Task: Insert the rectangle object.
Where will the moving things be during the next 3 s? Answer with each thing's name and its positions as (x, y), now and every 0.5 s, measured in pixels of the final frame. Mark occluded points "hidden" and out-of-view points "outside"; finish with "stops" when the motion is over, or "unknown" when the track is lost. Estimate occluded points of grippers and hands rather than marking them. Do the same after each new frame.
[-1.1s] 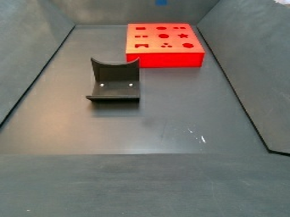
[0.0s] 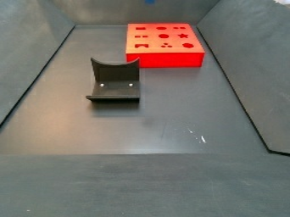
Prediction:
blue rectangular peg: (150, 2) hidden (130, 9) (141, 14) stops

